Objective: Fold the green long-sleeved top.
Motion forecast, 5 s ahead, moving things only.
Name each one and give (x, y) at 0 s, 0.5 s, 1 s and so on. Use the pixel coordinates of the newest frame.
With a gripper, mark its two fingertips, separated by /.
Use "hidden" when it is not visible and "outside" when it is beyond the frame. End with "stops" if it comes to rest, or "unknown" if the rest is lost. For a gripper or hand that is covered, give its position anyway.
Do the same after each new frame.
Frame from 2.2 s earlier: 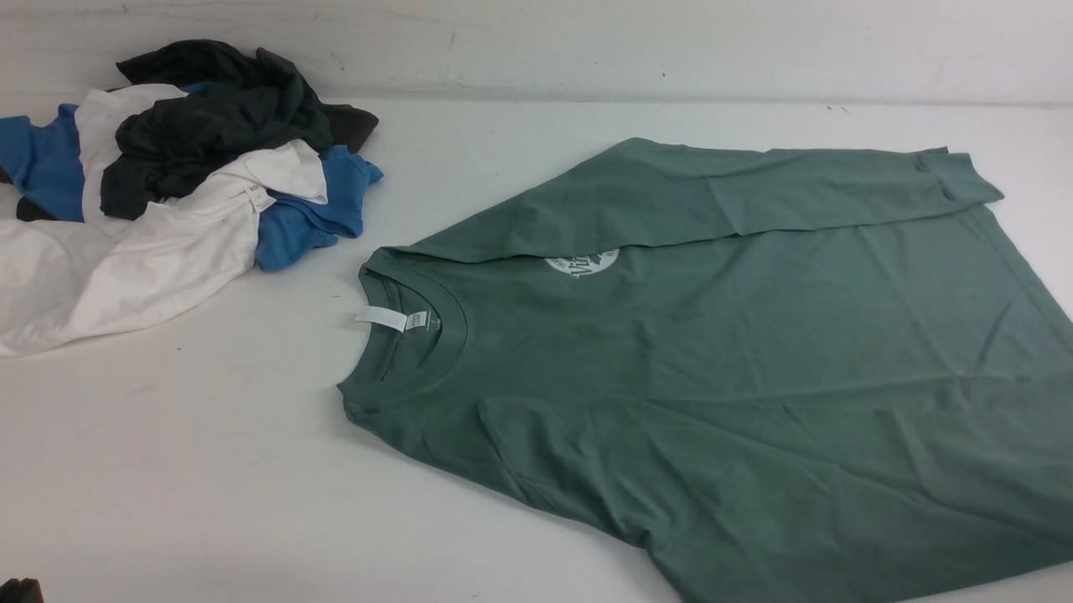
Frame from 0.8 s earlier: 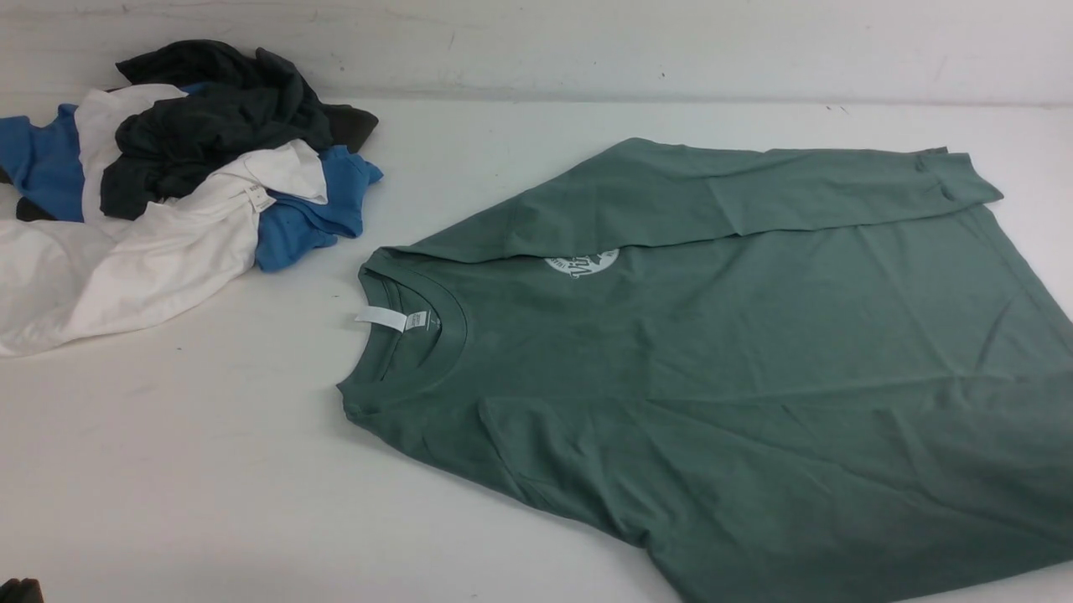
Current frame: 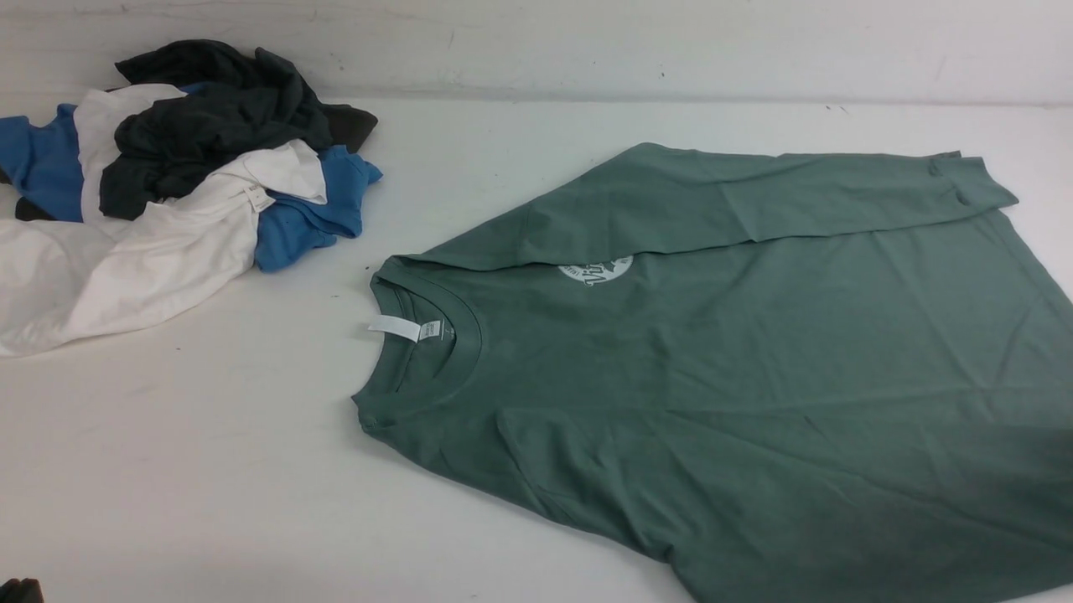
green long-sleeved top: (781, 373) (782, 373) (782, 373) (783, 373) (787, 353) stops
robot's right gripper: outside outside outside outside outside (1048, 200)/(1062, 199) (1043, 156)/outside (1004, 163)/(1042, 178) (999, 188)/(1034, 200) (1016, 183)/(1017, 183) (1069, 101)/(1069, 101)

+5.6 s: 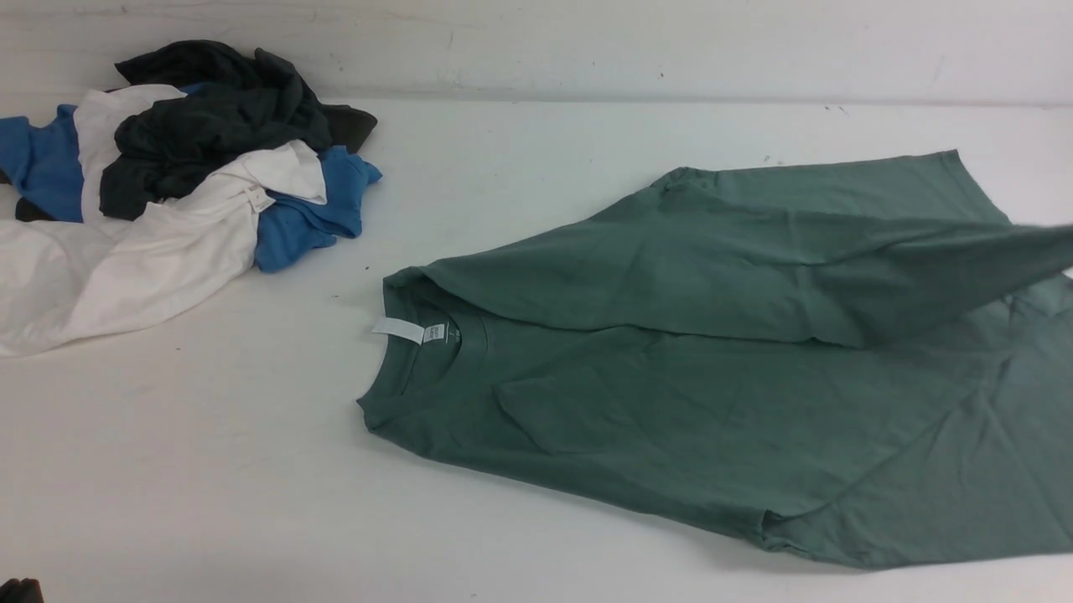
green long-sleeved top: (791, 363) (791, 364) (791, 365) (791, 365) (791, 365) (791, 365) (791, 365) (791, 365) (749, 375) (645, 400) (603, 407)
robot's left gripper: (32, 600)/(32, 600) (32, 600)/(32, 600) (32, 600)/(32, 600) (44, 519)/(44, 519) (238, 501)/(238, 501) (304, 487)/(304, 487) (329, 441)/(367, 437) (357, 440)/(409, 427) (381, 444)/(397, 440) (214, 402)/(216, 402) (134, 411)/(136, 411)
robot's right gripper: outside outside outside outside outside outside outside outside outside outside (990, 587)/(1033, 592)

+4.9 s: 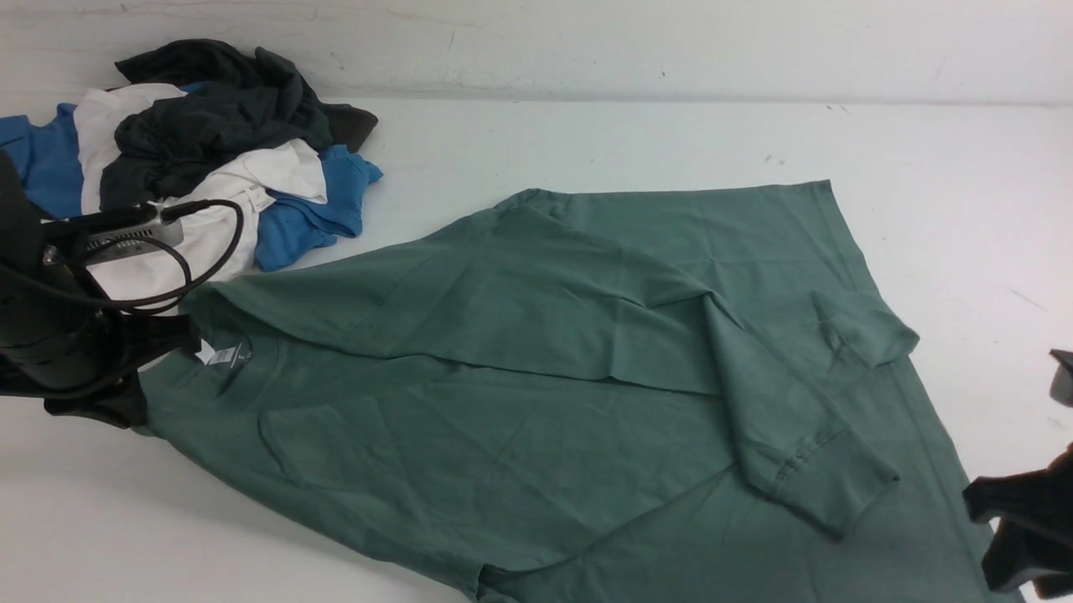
green long-sleeved top: (604, 407) (599, 409) (599, 409) (599, 409) (599, 410) (597, 421) (608, 400) (620, 355) (587, 343) (567, 335) (567, 335)
robot's left gripper: (135, 411)/(137, 411) (112, 435)/(145, 428) (127, 461)/(169, 449) (139, 469)/(180, 458) (149, 495)/(188, 483) (161, 484)/(162, 484) (126, 491)/(128, 491) (160, 321)/(161, 321) (219, 290)/(221, 289) (184, 256)/(211, 247) (319, 315)/(319, 315)
robot's right gripper: (998, 569)/(1039, 576) outside outside outside outside (1031, 601)/outside outside (1057, 216)/(1063, 216) (897, 197)/(903, 197) (905, 167)/(946, 166) (929, 107)/(931, 108)

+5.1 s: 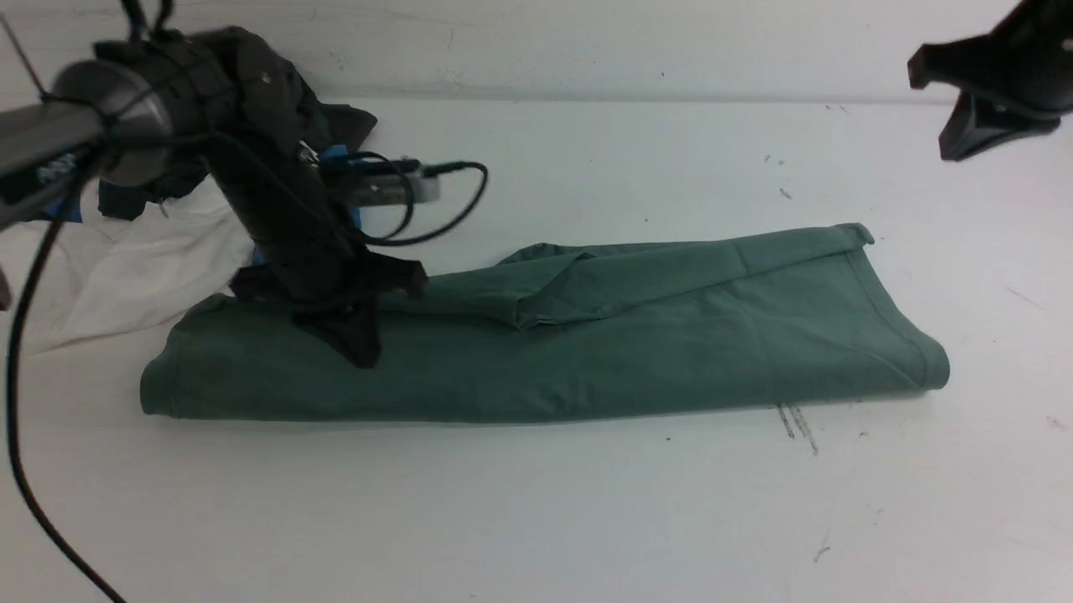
green long-sleeved top: (567, 335) (567, 334) (567, 332) (567, 332) (567, 332) (568, 325) (573, 311) stops
robot's left gripper: (365, 358)/(365, 358) (482, 325)/(482, 325) (477, 198)/(477, 198) (480, 251)/(482, 251) (494, 264)/(531, 274) (515, 279)/(521, 280) (508, 208)/(510, 208) (460, 203)/(484, 205) (184, 214)/(184, 214) (147, 326)/(168, 324) (141, 345)/(210, 342)
robot's right gripper: (950, 149)/(950, 149) (967, 324)/(967, 324) (967, 323)/(967, 323) (955, 318)/(955, 318) (949, 316)/(949, 316) (948, 315)/(948, 315) (947, 312)/(947, 312) (947, 311)/(947, 311) (944, 305)/(944, 305) (932, 302)/(932, 302) (914, 358)/(914, 358)

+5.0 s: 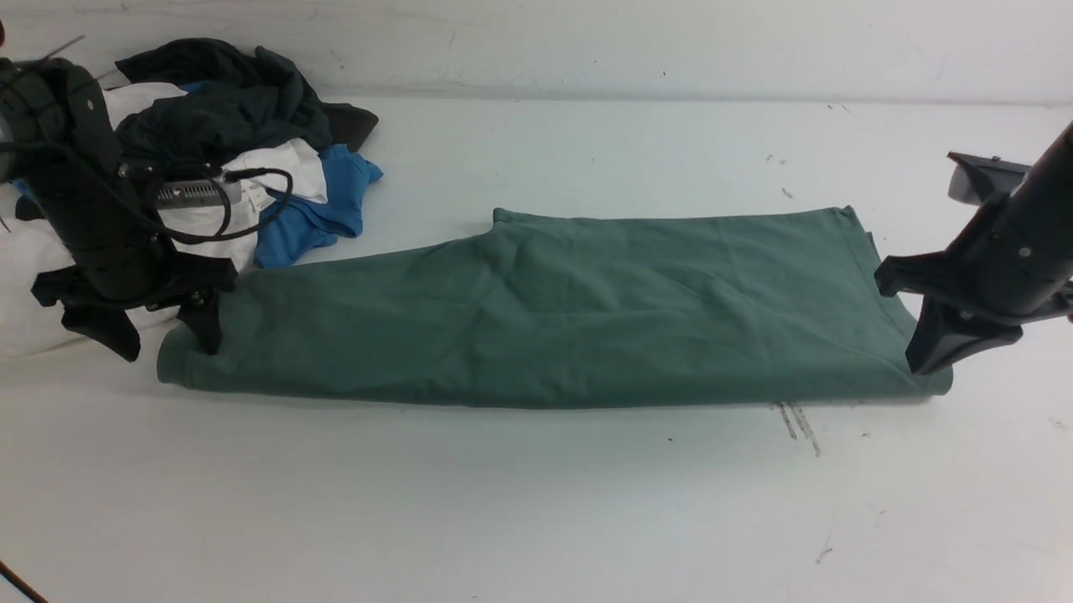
green long-sleeved top: (573, 315) (587, 313) (394, 313) (411, 323) (429, 333) stops
robot's left gripper: (141, 345)/(210, 342) (228, 368)/(255, 361) (19, 194)/(24, 194) (369, 147)/(373, 146) (522, 264)/(558, 264) (401, 118)/(435, 116) (396, 118)/(396, 118) (396, 118)/(396, 118) (394, 119)/(394, 119) (384, 120)/(384, 120) (203, 173)/(203, 173)
robot's right gripper: (914, 358)/(914, 358) (906, 360)/(906, 360) (1015, 265)/(1015, 265) (1014, 248)/(1014, 248) (1021, 241)/(1021, 241) outside outside outside outside outside outside

